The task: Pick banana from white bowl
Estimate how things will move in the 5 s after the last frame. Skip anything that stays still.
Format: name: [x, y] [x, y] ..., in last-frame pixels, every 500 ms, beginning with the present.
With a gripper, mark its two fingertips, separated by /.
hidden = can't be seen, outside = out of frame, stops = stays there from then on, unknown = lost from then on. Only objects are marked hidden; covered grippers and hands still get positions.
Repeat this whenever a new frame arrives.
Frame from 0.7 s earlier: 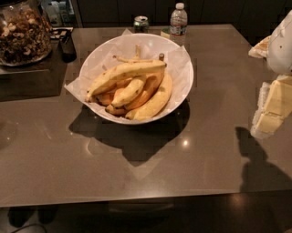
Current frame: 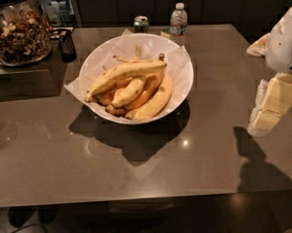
white robot gripper: [255, 133]/[248, 51] [230, 118]/[223, 46] [217, 113]/[210, 45] [203, 109]/[196, 48] [190, 105]/[182, 47] [177, 103]/[170, 46] [157, 97]/[148, 43] [142, 92]/[133, 43] [138, 88]/[131, 50] [137, 87]/[130, 53] [141, 92]/[134, 52]

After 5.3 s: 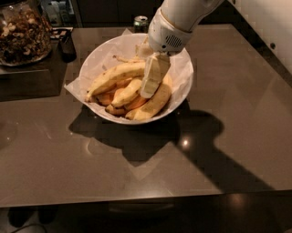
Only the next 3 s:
long yellow banana: [123, 74] [123, 74] [121, 76] [122, 79] [125, 70] [130, 71] [136, 71]
white robot gripper: [146, 96]/[138, 52] [144, 87]/[141, 57] [143, 81]/[144, 62] [145, 83]/[146, 63] [149, 74]/[149, 54] [160, 76]/[161, 52] [172, 78]/[172, 50]

